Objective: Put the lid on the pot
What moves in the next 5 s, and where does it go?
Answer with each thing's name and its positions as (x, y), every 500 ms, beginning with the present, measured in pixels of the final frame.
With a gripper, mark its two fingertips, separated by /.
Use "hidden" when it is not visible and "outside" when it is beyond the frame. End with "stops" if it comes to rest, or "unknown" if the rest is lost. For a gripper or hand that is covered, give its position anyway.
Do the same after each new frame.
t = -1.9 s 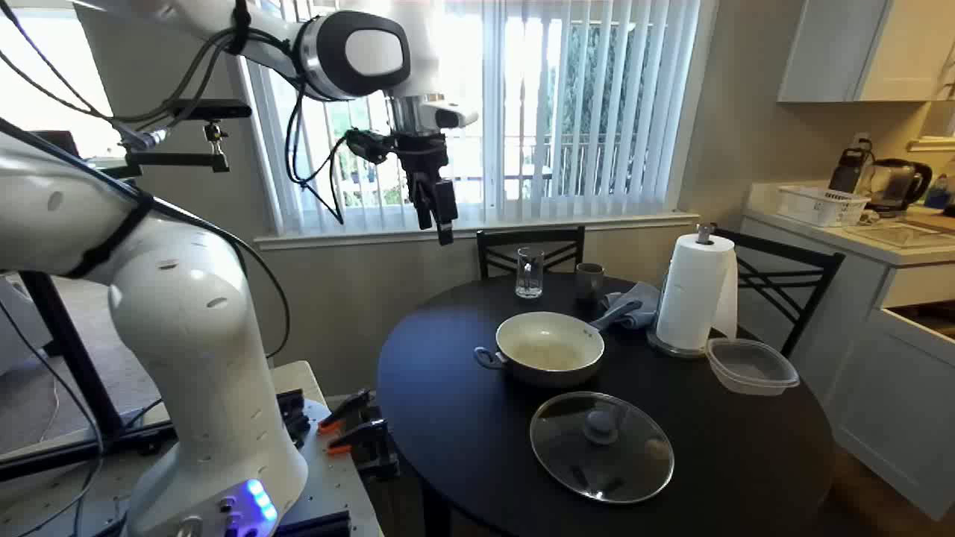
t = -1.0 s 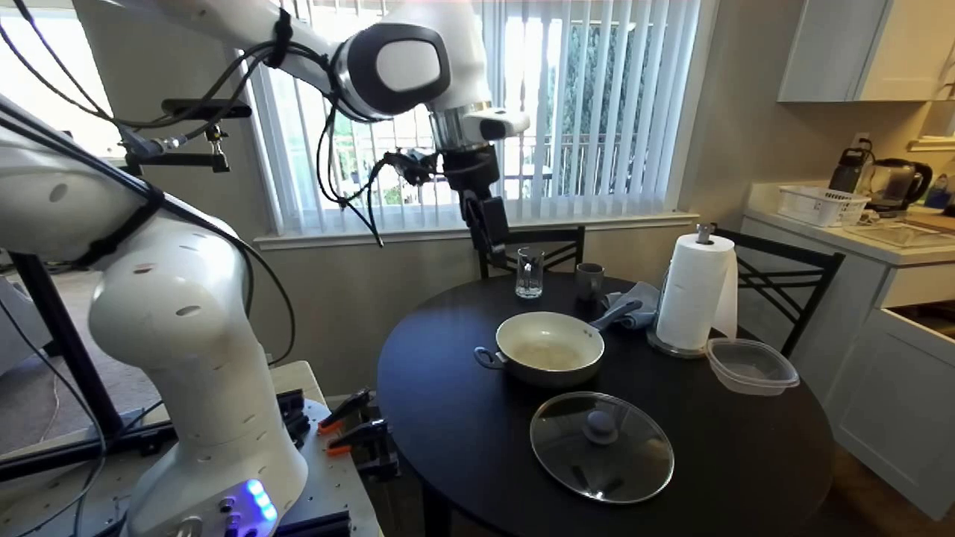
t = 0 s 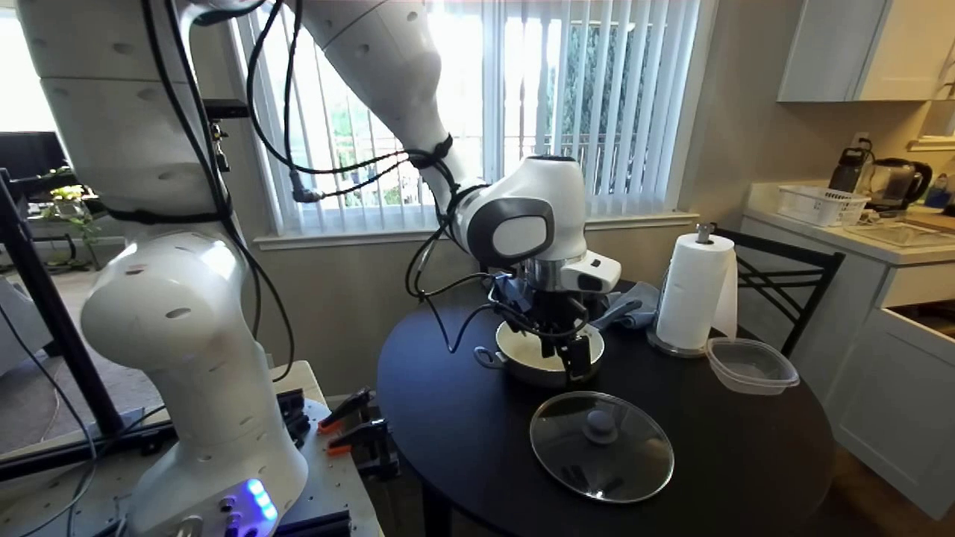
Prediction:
gripper: (572, 388)/(549, 358) (567, 381)/(544, 351) (586, 386)/(563, 355) (619, 423)/(591, 389) (629, 443)/(597, 411) (628, 433)/(596, 403) (625, 438)/(593, 407) (622, 436)/(591, 406) (622, 435)/(591, 405) (616, 444)/(587, 413) (611, 445)/(584, 413)

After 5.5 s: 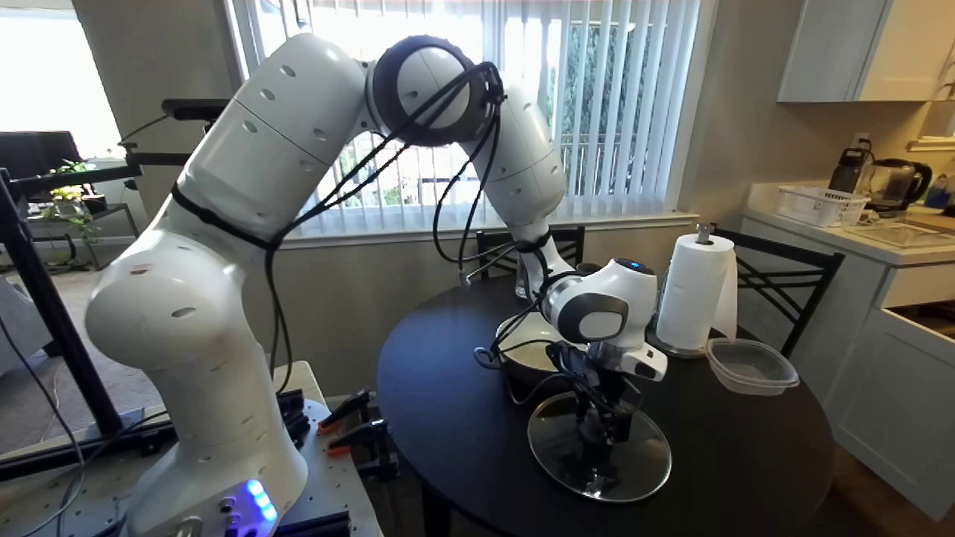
glass lid with grey knob: (600, 445) (600, 445) (600, 445) (600, 445) (600, 445) (594, 427) (589, 410) (577, 386) (564, 363) (551, 339) (544, 333)
gripper: (605, 450)/(582, 418) (601, 439)/(579, 409) (609, 444)/(587, 412) (602, 438)/(588, 418) (601, 437)/(587, 418) (594, 419)/(581, 400) (591, 400)/(578, 382) (585, 380)/(568, 366) (568, 343)/(550, 336) (558, 333)/(541, 327) (550, 327)/(533, 322)

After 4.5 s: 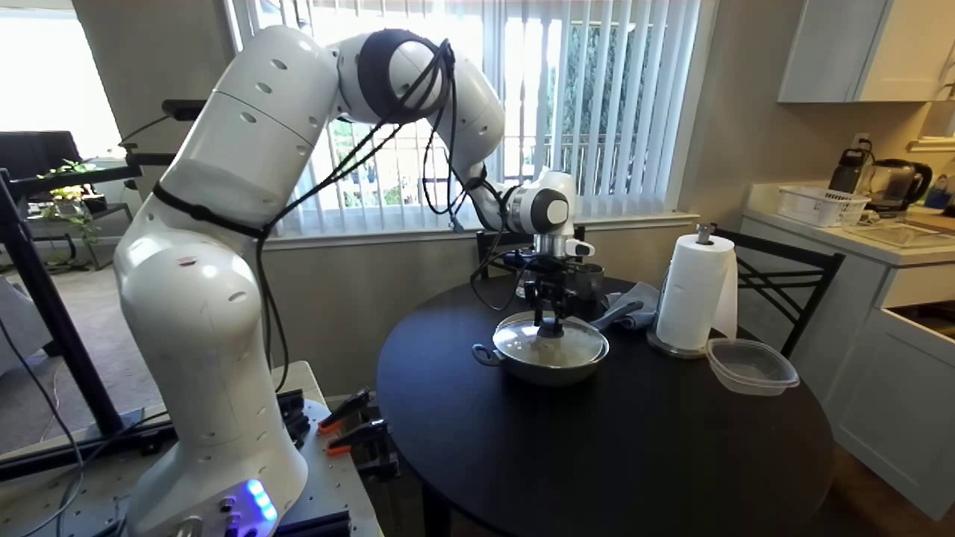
gripper: (558, 332)/(540, 327) (550, 327)/(533, 322) (548, 325)/(531, 320) (549, 321)/(532, 316) (549, 317)/(532, 312) (548, 306)/(531, 302) (551, 309)/(534, 304) (558, 322)/(541, 317) (554, 323)/(537, 318) (548, 322)/(530, 317) (544, 323)/(526, 318)

